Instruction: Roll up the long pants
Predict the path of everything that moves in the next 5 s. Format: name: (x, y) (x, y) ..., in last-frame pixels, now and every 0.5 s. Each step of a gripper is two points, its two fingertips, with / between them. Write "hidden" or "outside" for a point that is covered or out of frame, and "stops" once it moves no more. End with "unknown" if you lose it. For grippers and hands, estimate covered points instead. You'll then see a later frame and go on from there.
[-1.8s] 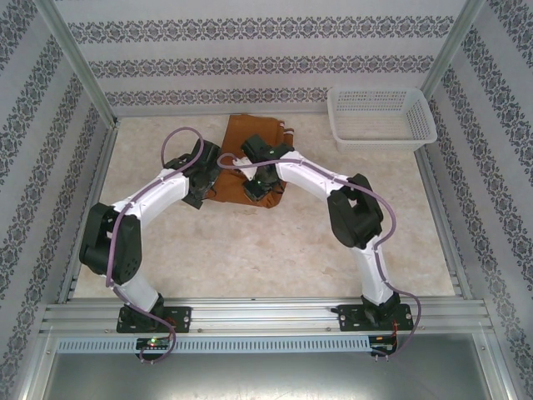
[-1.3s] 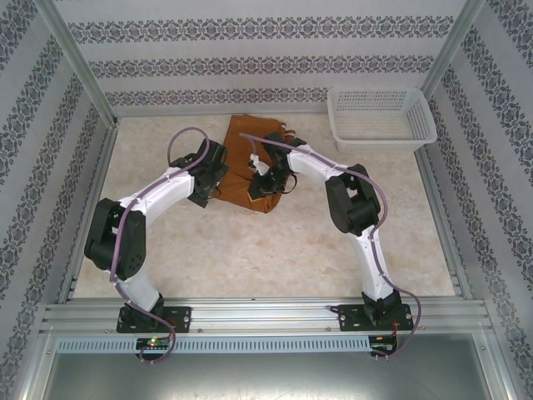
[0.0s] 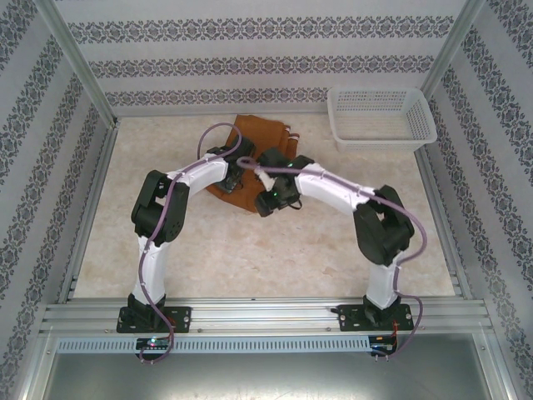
brown long pants: (254, 165) (254, 165) (239, 157) (236, 161) (240, 164) (244, 166) (249, 169) (254, 162) (256, 162) (258, 161) (261, 161)
robot's left gripper: (228, 181)/(228, 181) (228, 181)/(228, 181) (224, 178)/(224, 178) (203, 174)/(216, 148) (201, 187)/(215, 162) (208, 183)/(223, 157) (219, 171)/(236, 149) (217, 166)/(233, 146) (215, 167)/(231, 147) (215, 169)/(231, 148) (220, 170)/(236, 149)
robot's right gripper: (264, 211)/(280, 203) (259, 214)/(266, 194) (265, 191)/(265, 190) (259, 199)/(260, 197) (256, 196)/(258, 195) (255, 197)/(256, 198) (253, 204)/(254, 204) (262, 214)/(279, 206) (239, 205)/(251, 187) (237, 212)/(247, 194) (255, 202)/(256, 200)

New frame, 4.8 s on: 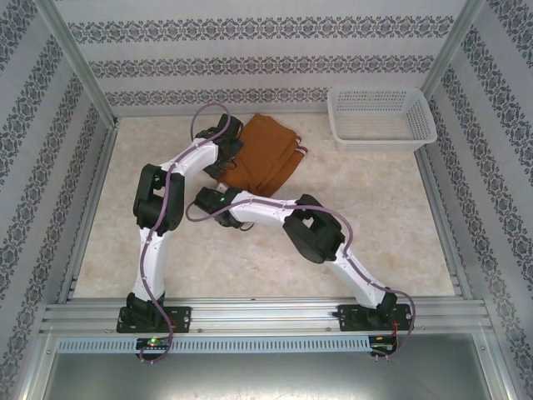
brown long pants: (259, 161) (264, 161) (269, 161) (274, 160) (279, 159) (280, 159) (279, 159) (280, 160) (284, 155) (285, 156) (291, 157)
robot's left gripper: (217, 171)/(233, 150) (220, 162)/(236, 139) (221, 174)/(237, 151) (243, 160)/(258, 141) (249, 158)/(259, 145) (244, 159)/(254, 146) (242, 159)/(251, 144) (248, 159)/(260, 143) (245, 156)/(262, 135) (243, 163)/(261, 143) (258, 158)/(276, 139)
robot's right gripper: (250, 203)/(251, 202) (256, 195)/(257, 194) (265, 189)/(266, 190) (271, 192)/(272, 193) (265, 199)/(286, 191) (257, 192)/(275, 175) (250, 195)/(268, 180) (262, 201)/(275, 195) (275, 193)/(276, 193) (276, 193)/(277, 193) (280, 192)/(281, 193)

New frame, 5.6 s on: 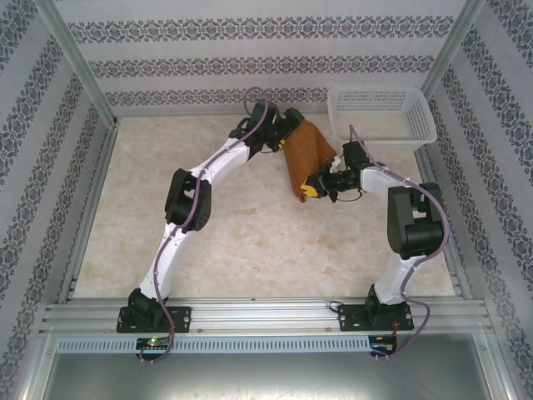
brown long pants: (308, 155) (313, 154) (317, 154) (317, 155) (318, 157) (302, 163) (288, 168) (283, 170) (283, 171) (290, 173) (309, 170)
robot's left gripper: (285, 139)/(301, 121) (299, 142)/(315, 127) (294, 155)/(315, 147) (291, 159)/(314, 151) (305, 161)/(306, 160) (284, 165)/(288, 164) (270, 173)/(274, 172) (265, 175)/(269, 174) (263, 174)/(267, 173) (272, 176)/(276, 175) (271, 175)/(295, 163)
robot's right gripper: (303, 188)/(304, 189) (311, 184)/(312, 185) (312, 184)/(312, 185) (311, 185)/(312, 187) (312, 183)/(317, 191) (291, 185)/(314, 185) (277, 201)/(296, 188) (266, 193)/(281, 175) (264, 194)/(278, 175) (273, 191)/(276, 189) (284, 198)/(288, 196)

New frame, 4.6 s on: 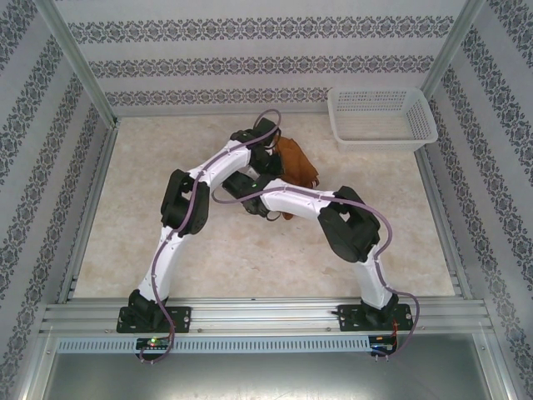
brown long pants: (291, 173) (314, 170) (317, 164) (300, 148) (279, 127) (296, 95) (361, 81) (389, 90) (383, 105) (383, 114) (384, 123)
robot's left gripper: (275, 177)/(279, 175) (262, 167)/(286, 154) (248, 171)/(271, 156) (247, 177)/(270, 163) (238, 172)/(261, 156) (226, 168)/(248, 151) (220, 163)/(241, 146) (223, 166)/(243, 149) (218, 167)/(237, 149) (202, 158)/(223, 143) (154, 153)/(184, 145)
robot's right gripper: (276, 193)/(279, 190) (297, 191)/(301, 190) (307, 178)/(311, 180) (289, 151)/(290, 155) (279, 131)/(278, 134) (292, 92)/(291, 96) (377, 73)/(377, 77) (382, 106)/(383, 110) (379, 100)/(380, 103) (358, 104)/(366, 125) (371, 108)/(395, 124)

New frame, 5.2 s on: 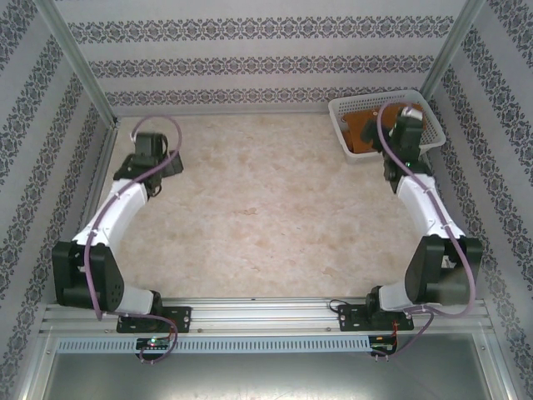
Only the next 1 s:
robot's left gripper: (141, 167)/(171, 160) (137, 203)/(166, 194) (145, 190)/(174, 185)
robot's right gripper: (372, 126)/(400, 139) (356, 172)/(385, 177) (346, 173)/(376, 173)

